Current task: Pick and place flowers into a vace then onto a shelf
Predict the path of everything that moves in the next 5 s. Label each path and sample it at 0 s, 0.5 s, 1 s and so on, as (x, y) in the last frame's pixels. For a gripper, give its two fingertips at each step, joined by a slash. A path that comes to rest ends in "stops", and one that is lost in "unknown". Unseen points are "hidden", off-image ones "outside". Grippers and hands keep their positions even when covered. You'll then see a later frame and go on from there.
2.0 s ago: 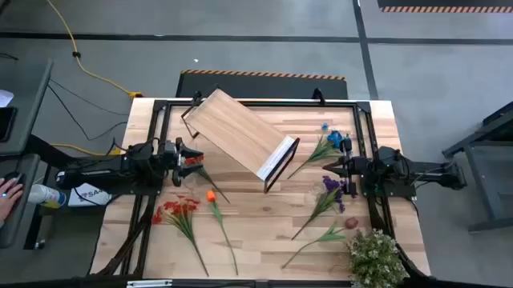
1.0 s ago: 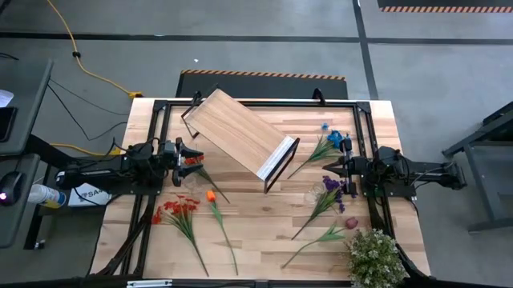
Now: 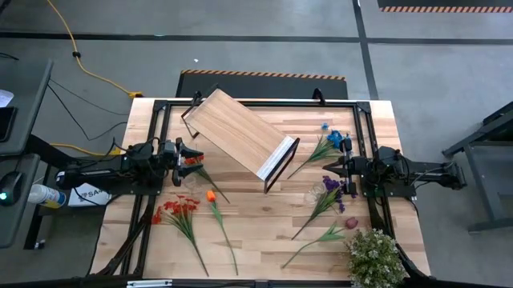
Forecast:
robot's left gripper: (203, 154)/(202, 166) (192, 144)/(188, 155) (165, 132)/(158, 144) (162, 131)/(154, 143) (163, 132)/(154, 142) (165, 134)/(157, 144) (165, 134)/(157, 143) (168, 136)/(161, 145) (171, 140)/(165, 148) (172, 143)/(168, 150) (172, 144)/(168, 151)
robot's right gripper: (322, 167)/(322, 167) (340, 156)/(340, 156) (397, 137)/(397, 137) (417, 131)/(417, 131) (417, 131)/(417, 131) (417, 131)/(417, 131) (410, 127)/(410, 127) (356, 96)/(356, 96) (336, 113)/(336, 113) (331, 142)/(331, 142) (324, 149)/(324, 149)

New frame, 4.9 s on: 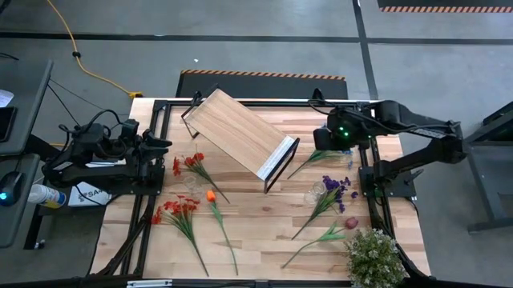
robot's right gripper: (324, 147)/(324, 147) (319, 152)/(325, 153) (318, 135)/(332, 138) (319, 144)/(332, 149) (310, 144)/(321, 151) (314, 144)/(324, 150) (312, 147)/(321, 155) (313, 150)/(322, 158) (314, 149)/(322, 156) (318, 150)/(320, 152) (319, 149)/(319, 149)

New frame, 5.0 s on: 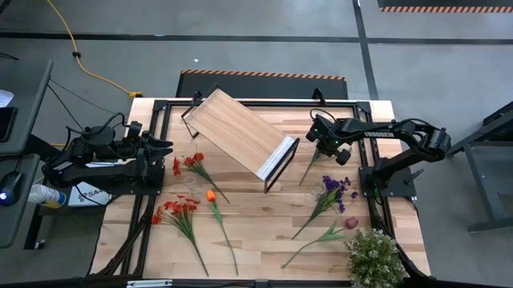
blue flower bunch: (323, 146) (325, 130) (335, 104) (347, 89) (355, 93) (362, 108) (361, 122) (337, 130) (325, 140) (326, 143) (322, 147)
robot's right gripper: (319, 149)/(319, 149) (320, 135)/(320, 135) (332, 113)/(332, 113) (341, 97)/(341, 97) (351, 104)/(351, 104) (357, 124)/(357, 124) (355, 141)/(355, 141) (331, 147)/(331, 147) (326, 157)/(326, 157) (327, 158)/(327, 158) (321, 161)/(321, 161)

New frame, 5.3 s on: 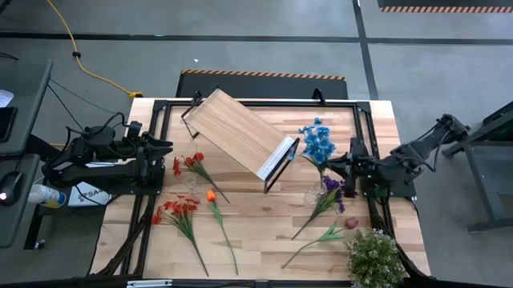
blue flower bunch: (318, 150) (319, 153) (318, 159) (319, 169) (319, 171) (320, 173) (323, 175) (324, 177) (323, 173) (318, 170) (315, 170)
robot's right gripper: (322, 163)/(322, 163) (322, 166)/(322, 166) (322, 168)/(323, 166) (322, 173)/(322, 170) (323, 177)/(323, 173) (326, 184)/(325, 178) (334, 189)/(332, 184) (343, 186)/(339, 183) (342, 192)/(340, 190) (345, 199)/(343, 198) (345, 217)/(345, 215)

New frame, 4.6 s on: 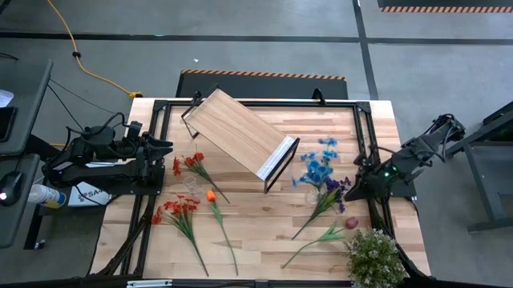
robot's left gripper: (173, 145)/(173, 150) (173, 147)/(172, 153) (171, 155)/(164, 161) (169, 161)/(160, 166) (179, 158)/(172, 163) (209, 157)/(207, 161) (213, 163)/(211, 169) (211, 166)/(211, 173) (213, 165)/(213, 172) (216, 170)/(217, 177) (216, 169)/(217, 176)
robot's right gripper: (344, 202)/(343, 201) (345, 220)/(345, 218) (343, 211)/(339, 210) (354, 196)/(348, 193) (379, 180)/(373, 173) (405, 172)/(399, 164) (397, 191)/(392, 181) (380, 223)/(374, 214) (376, 230)/(370, 222) (370, 235)/(365, 227) (357, 239)/(354, 232)

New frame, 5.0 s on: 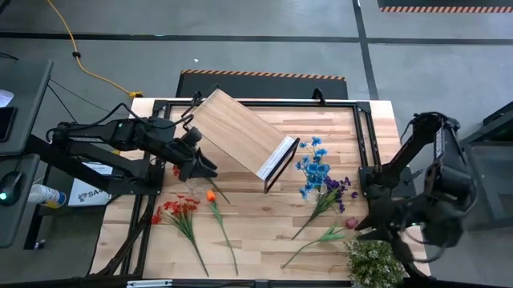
robot's left gripper: (216, 169)/(217, 176) (217, 168)/(218, 175) (216, 168)/(218, 175) (215, 170)/(216, 177) (215, 172)/(216, 179) (212, 174)/(213, 181) (209, 175)/(211, 182) (209, 176)/(210, 183) stops
robot's right gripper: (357, 239)/(354, 232) (353, 237)/(352, 231) (346, 239)/(344, 233) (336, 232)/(334, 226) (325, 238)/(322, 233) (314, 242)/(311, 237) (308, 243)/(305, 238) (308, 241)/(306, 236) (310, 241)/(309, 236) (304, 232)/(303, 227) (305, 231)/(303, 226)

